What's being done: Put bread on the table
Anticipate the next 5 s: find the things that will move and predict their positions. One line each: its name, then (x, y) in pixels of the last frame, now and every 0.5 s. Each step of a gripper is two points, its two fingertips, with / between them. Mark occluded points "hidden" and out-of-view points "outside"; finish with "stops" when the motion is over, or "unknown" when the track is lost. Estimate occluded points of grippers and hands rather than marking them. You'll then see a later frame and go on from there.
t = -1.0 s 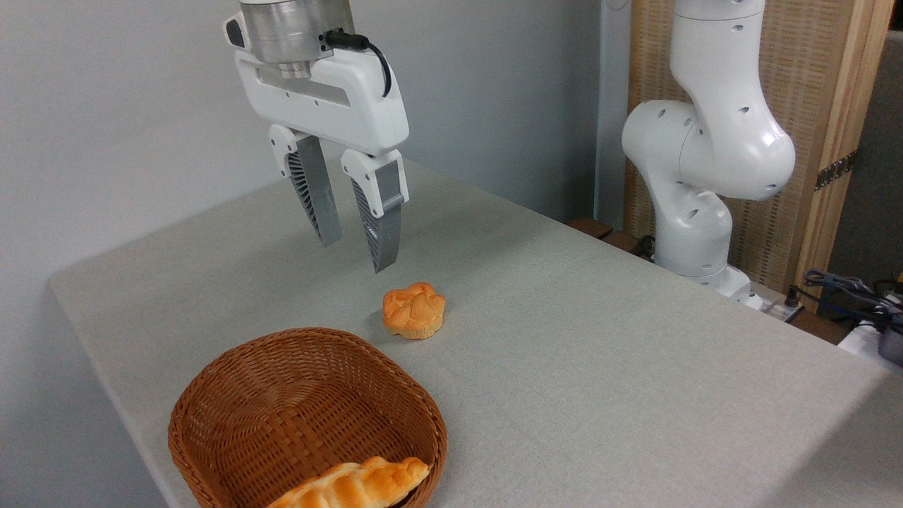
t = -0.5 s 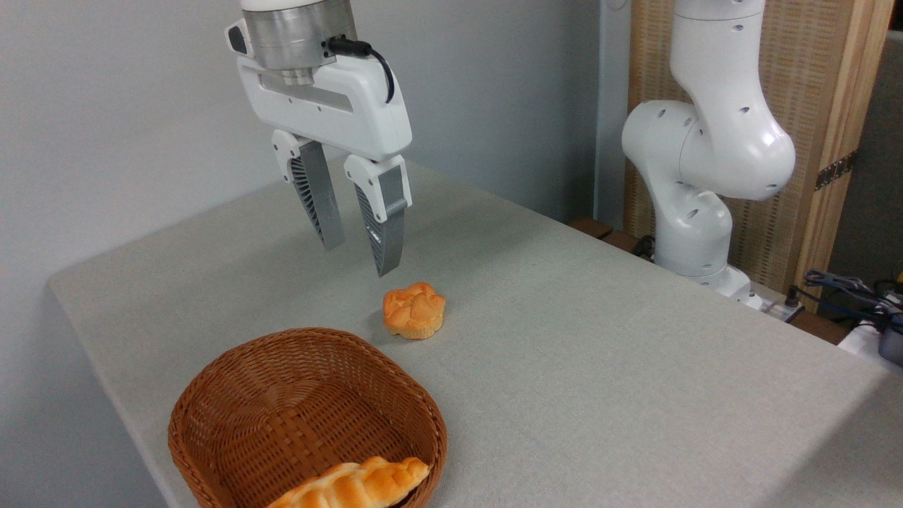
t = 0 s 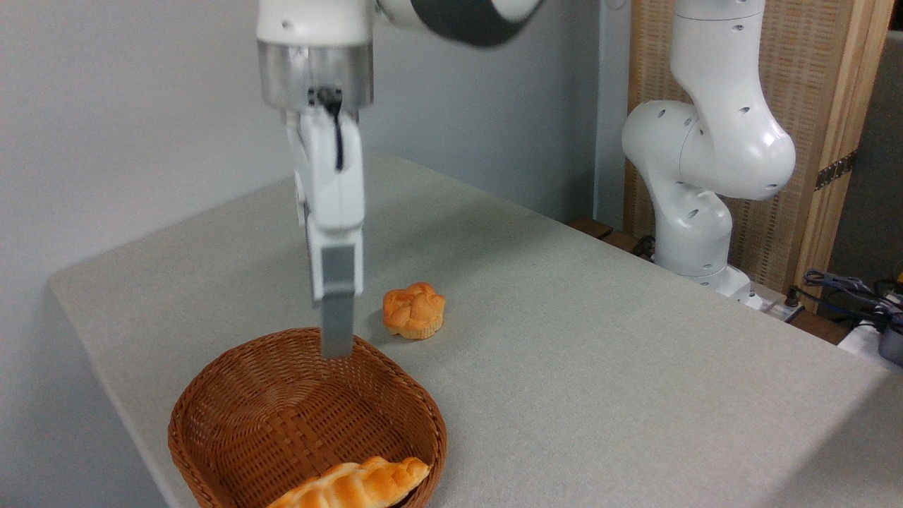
long braided bread loaf: (350, 491) (350, 491) (348, 495) (347, 497) (340, 488) (328, 474) (316, 460) (365, 419) (430, 371) (495, 323) (508, 320)
robot gripper: (336, 357)/(323, 309) (344, 448)/(356, 397) (352, 494)/(371, 453) (356, 507)/(376, 474) (348, 495)/(366, 465) (336, 473)/(349, 448) (324, 450)/(331, 431) (374, 406)/(375, 389) (440, 355)/(433, 340) (505, 305)/(492, 292) (516, 306)/(505, 292)

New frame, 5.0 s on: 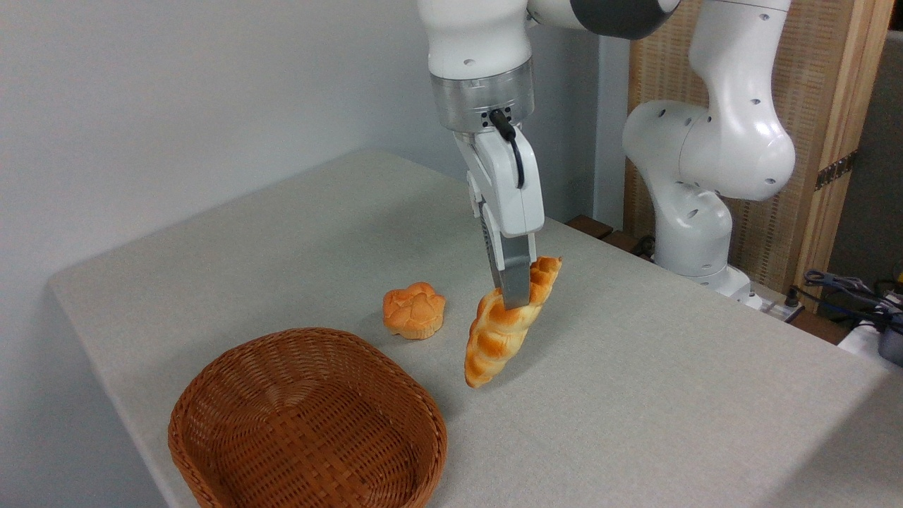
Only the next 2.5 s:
long braided bread loaf: (508, 320) (567, 368) (591, 365) stops
robot gripper: (516, 306)/(505, 292) (516, 317)/(497, 274) (494, 291)/(454, 250) (407, 253)/(356, 221) (371, 255)/(320, 226) (387, 258)/(337, 229)

